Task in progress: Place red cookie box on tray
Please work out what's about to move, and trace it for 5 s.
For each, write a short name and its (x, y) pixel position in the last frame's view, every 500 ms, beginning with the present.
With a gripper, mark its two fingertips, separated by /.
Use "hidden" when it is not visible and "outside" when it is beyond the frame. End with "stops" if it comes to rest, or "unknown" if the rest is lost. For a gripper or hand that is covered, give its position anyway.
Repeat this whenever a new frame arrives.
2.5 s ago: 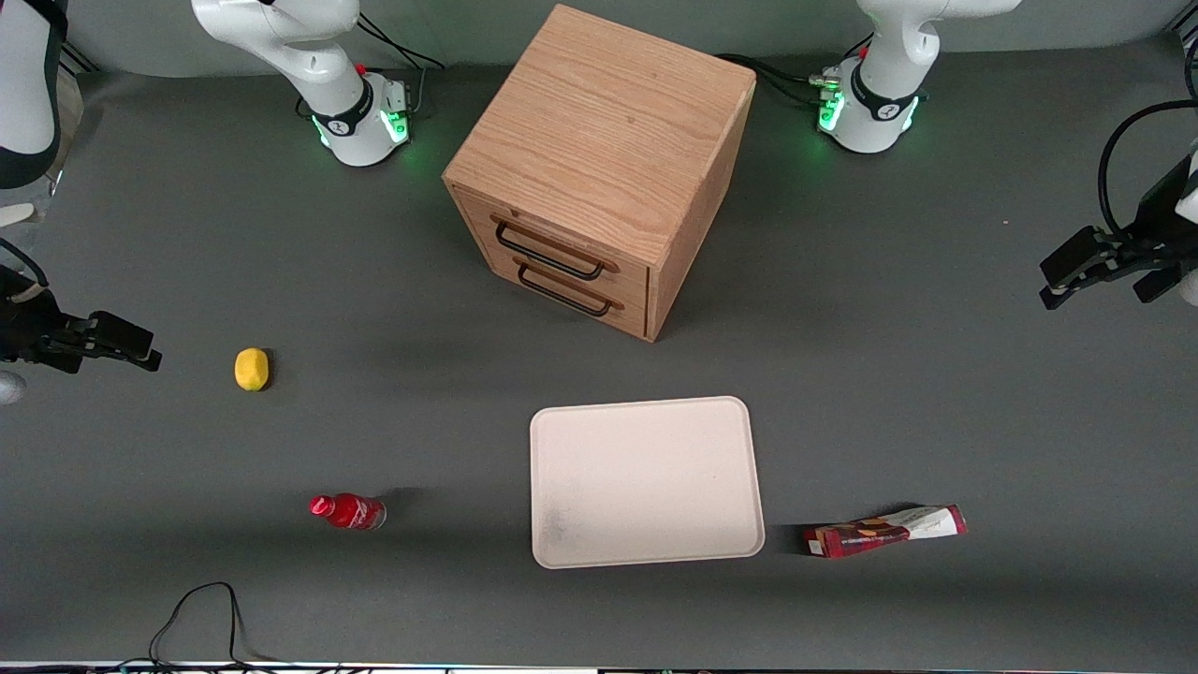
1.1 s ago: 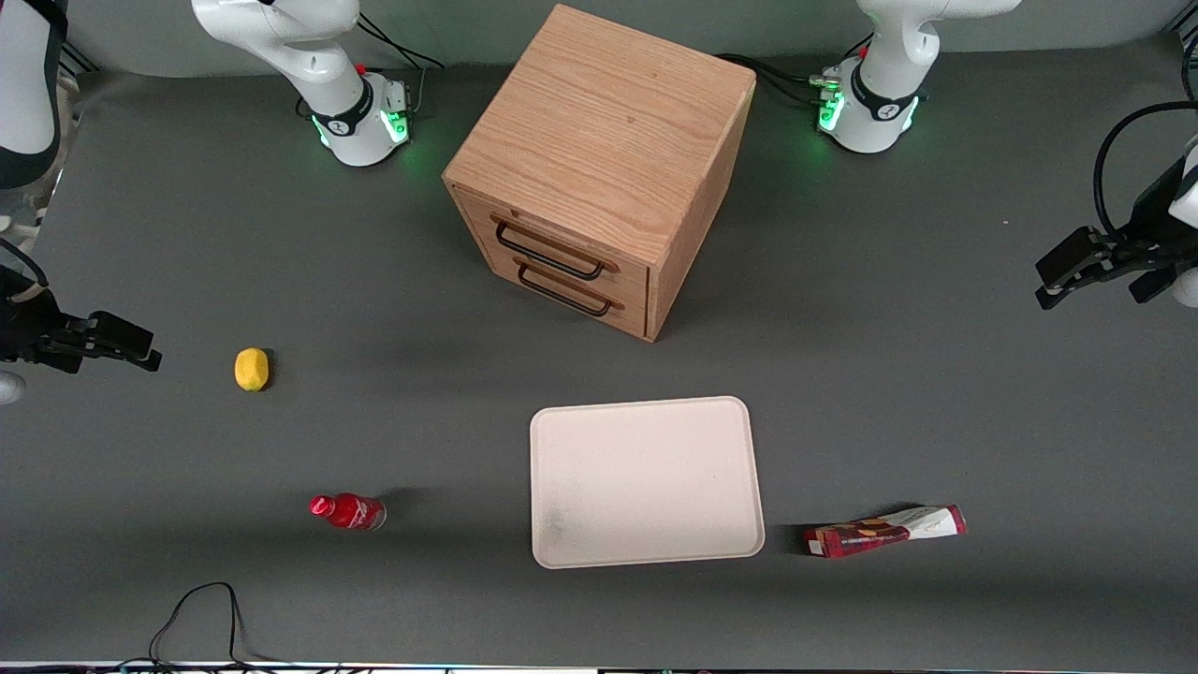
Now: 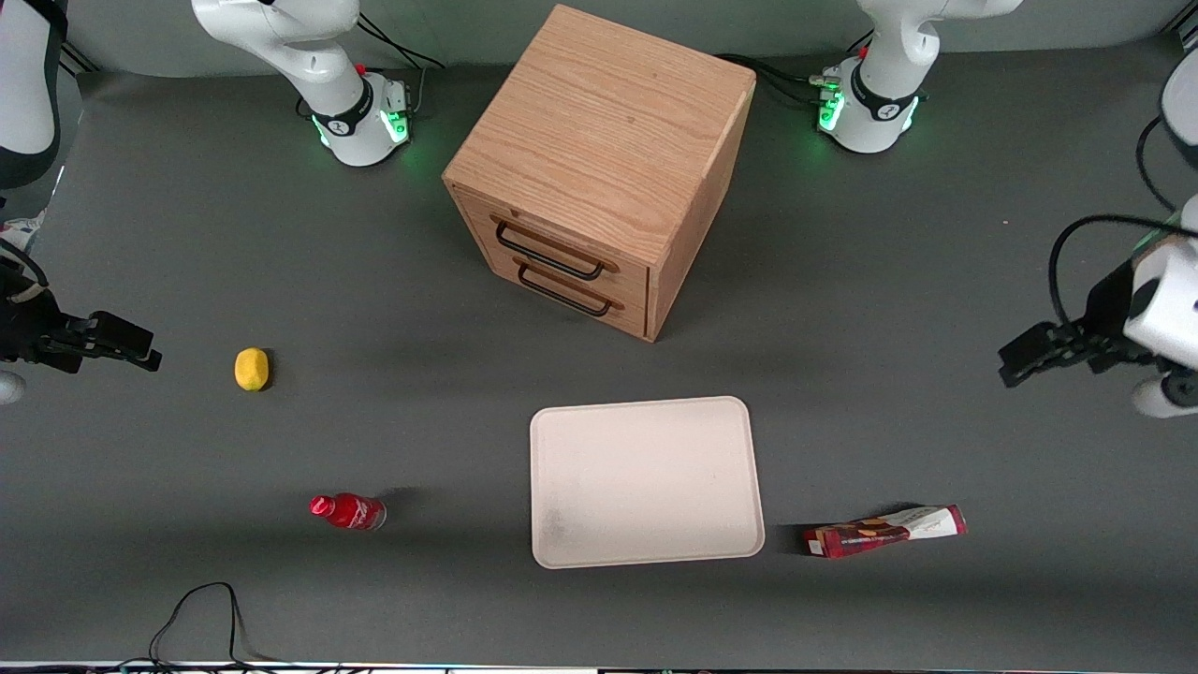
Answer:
gripper: (1005, 381)/(1084, 368) (996, 449)/(1073, 434) (979, 477)/(1037, 435) (979, 493)/(982, 417) (954, 500)/(942, 426) (911, 528)/(899, 461) (907, 548)/(893, 485) (898, 557)/(884, 498) (896, 564)/(880, 507) (887, 549)/(880, 525) (885, 538)/(885, 536)

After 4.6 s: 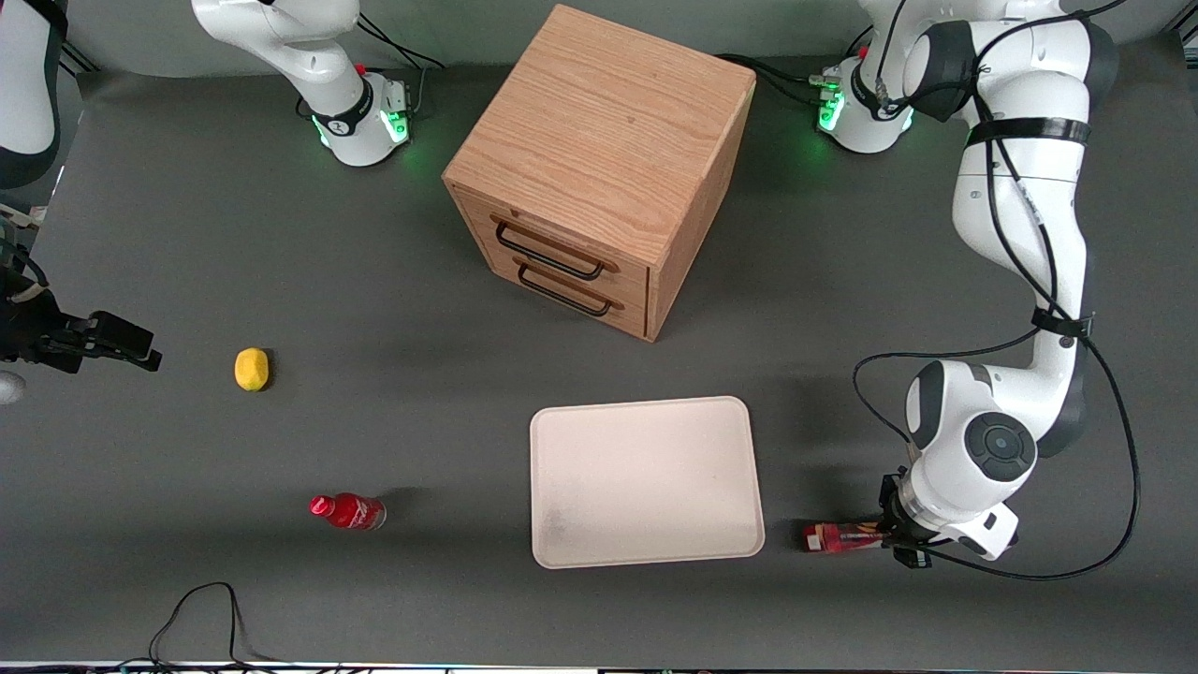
red cookie box: (884, 534) (897, 535) (940, 519) (987, 476) (932, 440) (833, 407) (780, 392) (761, 405) (740, 435) (729, 454) (732, 457)
gripper: (886, 546)/(881, 528) (888, 538)/(887, 536) (940, 522)/(939, 519) (996, 462)/(995, 459) (925, 447)/(926, 444) (821, 406)/(824, 405) (766, 381)/(769, 380) (756, 404)/(759, 403) (727, 447)/(730, 447) (728, 454)/(730, 454) (727, 457)/(730, 457)

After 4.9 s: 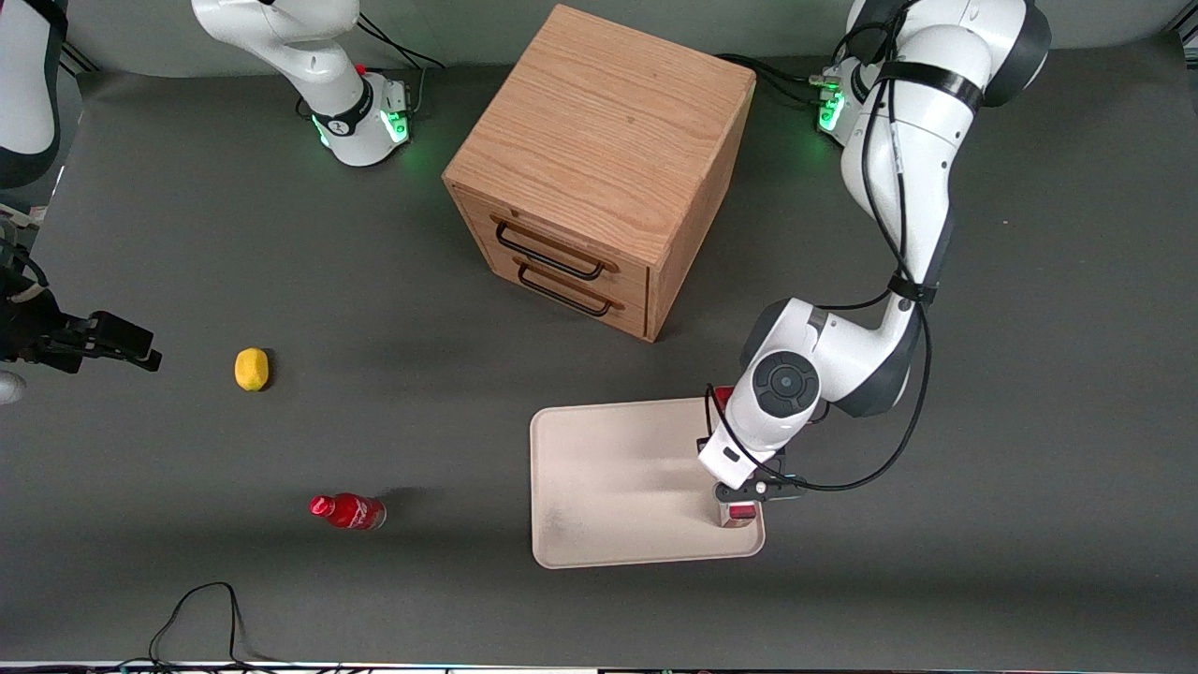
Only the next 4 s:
gripper: (727, 457)/(730, 457) (723, 461)/(745, 459) (713, 459)/(768, 454) (755, 406)/(823, 397) (785, 359)/(863, 349) (917, 367)/(1001, 360) (1031, 311)/(1122, 310) (1053, 286)/(1143, 282) (1051, 278)/(1139, 275)

